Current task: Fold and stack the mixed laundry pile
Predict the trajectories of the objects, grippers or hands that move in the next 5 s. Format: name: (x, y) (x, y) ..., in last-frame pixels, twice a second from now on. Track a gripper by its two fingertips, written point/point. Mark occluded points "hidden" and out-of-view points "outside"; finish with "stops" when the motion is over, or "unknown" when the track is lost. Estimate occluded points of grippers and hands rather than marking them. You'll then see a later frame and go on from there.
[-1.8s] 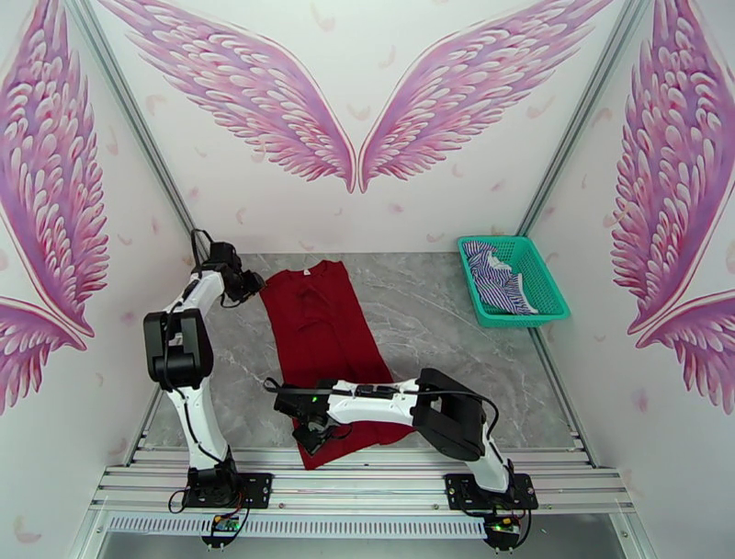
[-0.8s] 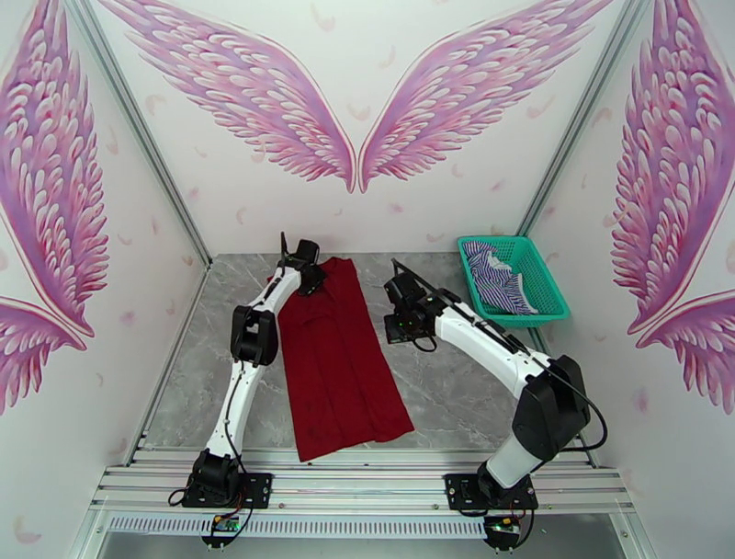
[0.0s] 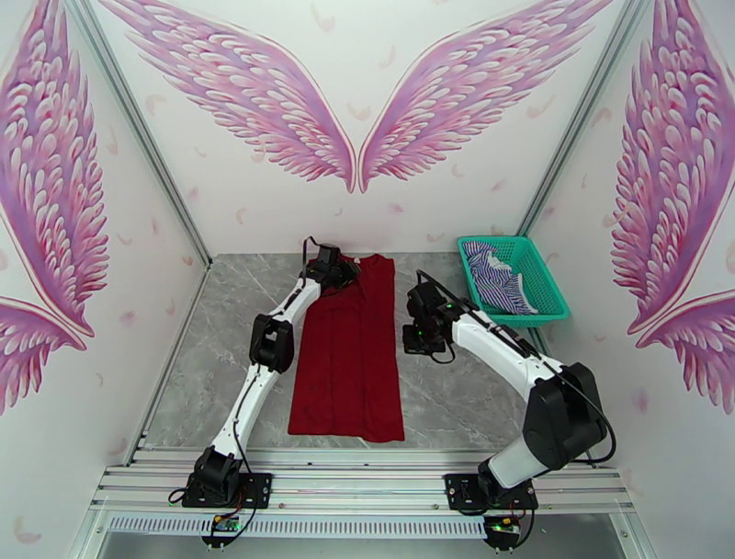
dark red shirt: (348, 353) (348, 353) (348, 353) (348, 353) (348, 353) (348, 353) (348, 353) (348, 353) (348, 352) (349, 334) (349, 314)
left gripper: (355, 276)/(353, 279) (326, 310)/(316, 320) (297, 370)/(273, 386) (296, 406)/(273, 421) (307, 420)/(284, 430) (305, 423)/(287, 431) (303, 427)/(291, 432) (302, 430)/(295, 432) (301, 423)/(299, 426) (304, 382)/(302, 384) (308, 329)/(306, 331)
right gripper: (404, 338)/(407, 351) (401, 387)/(417, 398) (393, 424)/(418, 432) (390, 430)/(415, 436) (390, 430)/(415, 436) (391, 432)/(411, 437) (391, 434)/(407, 438) (392, 436)/(402, 438) (393, 431)/(396, 434) (386, 393)/(388, 397) (383, 338)/(386, 340)

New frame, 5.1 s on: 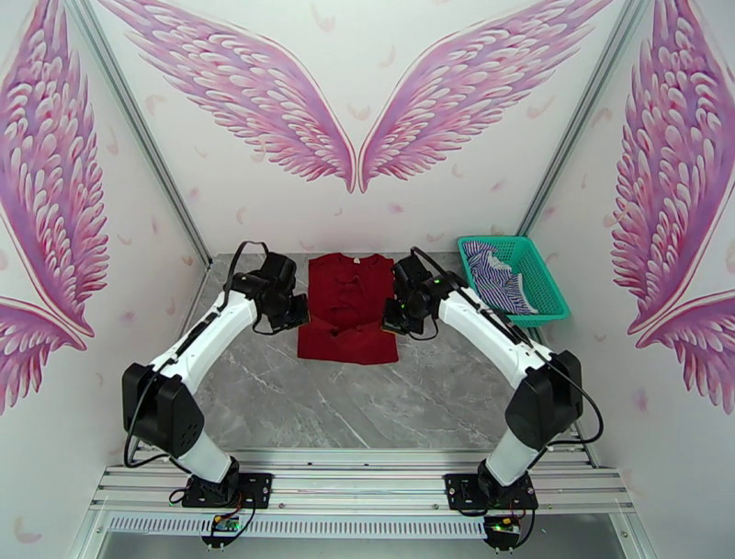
left gripper: (309, 319)/(307, 321) (312, 304)/(310, 306) (317, 303)/(310, 308) (311, 296)/(298, 305) (308, 331)/(289, 344) (308, 350)/(288, 364) (309, 349)/(294, 359) (309, 351)/(304, 354) (309, 352)/(305, 355) (310, 338)/(307, 341) (311, 307)/(308, 310)
right gripper: (382, 327)/(386, 329) (381, 303)/(385, 305) (381, 307)/(387, 313) (381, 301)/(397, 311) (389, 335)/(407, 347) (388, 349)/(407, 361) (388, 349)/(401, 358) (390, 352)/(395, 355) (393, 354)/(396, 358) (397, 338)/(400, 342) (395, 299)/(397, 303)

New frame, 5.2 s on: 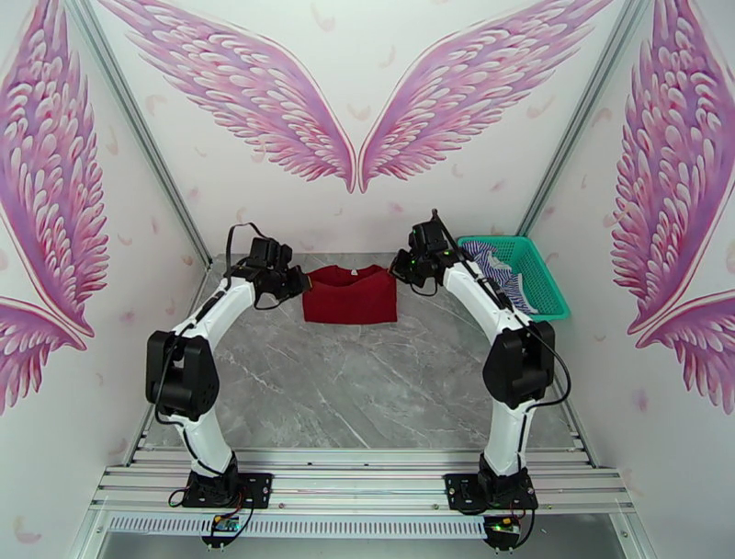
dark red shirt: (349, 296) (351, 288) (350, 288) (350, 288) (350, 288) (350, 288) (350, 288) (350, 288) (349, 289) (347, 290) (320, 289)
left gripper: (311, 284)/(309, 288) (315, 264)/(312, 268) (316, 265)/(309, 273) (314, 257)/(305, 268) (300, 275)/(291, 288) (280, 291)/(271, 305) (279, 293)/(269, 308) (286, 291)/(275, 309) (302, 291)/(292, 311) (312, 295)/(305, 311) (289, 282)/(285, 294)
right gripper: (390, 269)/(393, 273) (387, 254)/(390, 258) (380, 258)/(387, 266) (384, 256)/(392, 266) (346, 287)/(354, 297) (315, 308)/(322, 317) (310, 307)/(317, 315) (309, 305)/(316, 313) (308, 304)/(315, 312) (310, 306)/(317, 313) (324, 307)/(331, 315)

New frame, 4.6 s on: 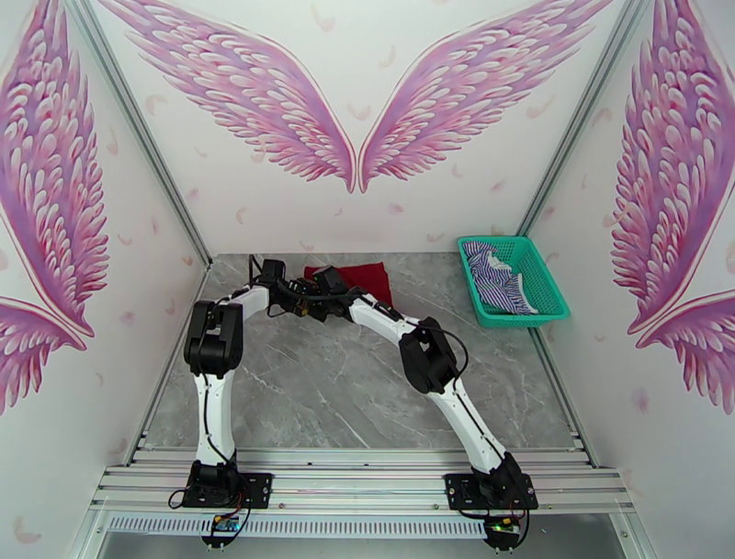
dark red shirt: (347, 290) (313, 289) (280, 288) (250, 288) (239, 290) (228, 293) (224, 294) stops
left gripper: (314, 296)/(308, 311) (283, 279)/(279, 290) (252, 262)/(250, 269) (225, 250)/(225, 254) (212, 256)/(212, 261) (199, 262)/(200, 267) (222, 272)/(220, 278) (254, 282)/(249, 290) (286, 288)/(280, 296) (319, 288)/(315, 294) (352, 287)/(350, 293)
right gripper: (310, 306)/(317, 313) (328, 307)/(335, 315) (345, 308)/(352, 317) (359, 309)/(365, 319) (355, 312)/(361, 323) (352, 315)/(357, 327) (392, 304)/(399, 314) (442, 289)/(452, 298) (474, 281)/(485, 288) (479, 284)/(487, 289) (485, 286)/(490, 291)

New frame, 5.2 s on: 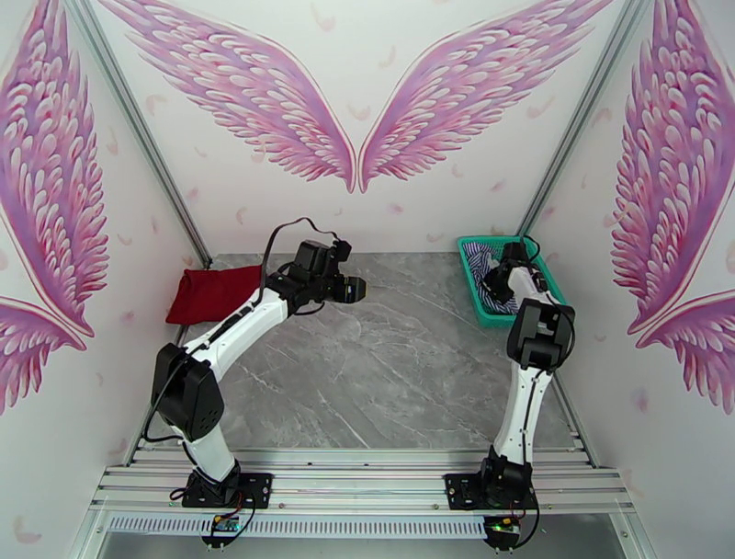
blue and white striped tank top: (497, 283) (480, 269) (410, 260) (366, 330) (366, 330) (366, 330) (366, 330) (362, 328) (348, 304) (333, 249) (354, 305)
left gripper: (365, 286)/(364, 292) (363, 287)/(362, 293) (349, 286)/(348, 292) (334, 311)/(333, 317) (363, 303)/(360, 312) (377, 296)/(371, 304) (375, 299)/(371, 303) (362, 290)/(360, 294) (336, 257)/(334, 261) (302, 217)/(301, 222) (309, 320)/(306, 329)
right gripper: (487, 286)/(491, 291) (480, 261)/(483, 265) (418, 256)/(421, 262) (384, 309)/(388, 318) (402, 309)/(407, 318) (390, 304)/(396, 311) (387, 303)/(391, 307) (377, 297)/(379, 300) (385, 274)/(388, 277) (407, 218)/(410, 223) (428, 324)/(433, 330)

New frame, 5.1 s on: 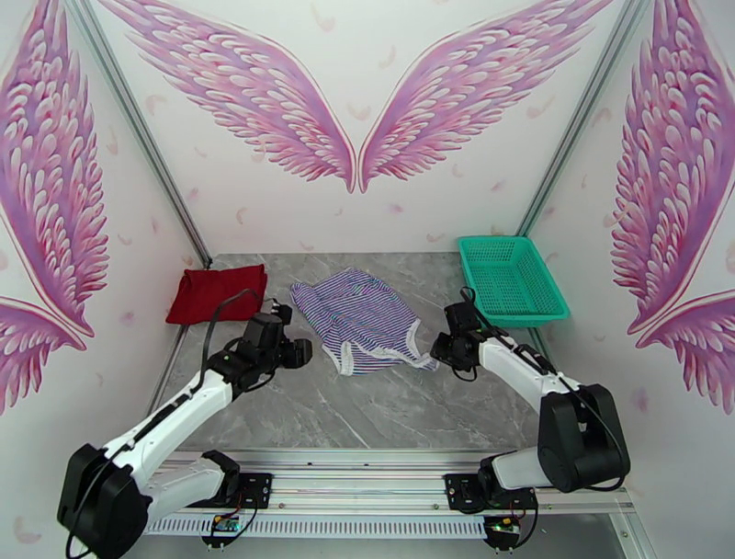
blue and white striped tank top: (361, 322) (361, 322) (361, 323) (361, 325) (361, 326) (360, 327) (358, 328) (354, 299) (349, 270) (359, 291) (380, 344)
left gripper: (312, 347)/(309, 358) (315, 300)/(312, 308) (318, 290)/(315, 297) (320, 290)/(317, 296) (322, 289)/(320, 295) (319, 288)/(316, 292) (314, 286)/(310, 289) (296, 255)/(294, 259) (279, 223)/(278, 229) (284, 235)/(283, 242) (303, 276)/(300, 284)
right gripper: (432, 353)/(438, 360) (396, 330)/(403, 338) (392, 316)/(398, 324) (396, 305)/(400, 311) (399, 293)/(403, 299) (392, 290)/(396, 295) (384, 289)/(387, 292) (412, 252)/(414, 257) (440, 215)/(441, 221) (428, 232)/(430, 238) (390, 284)/(394, 291)

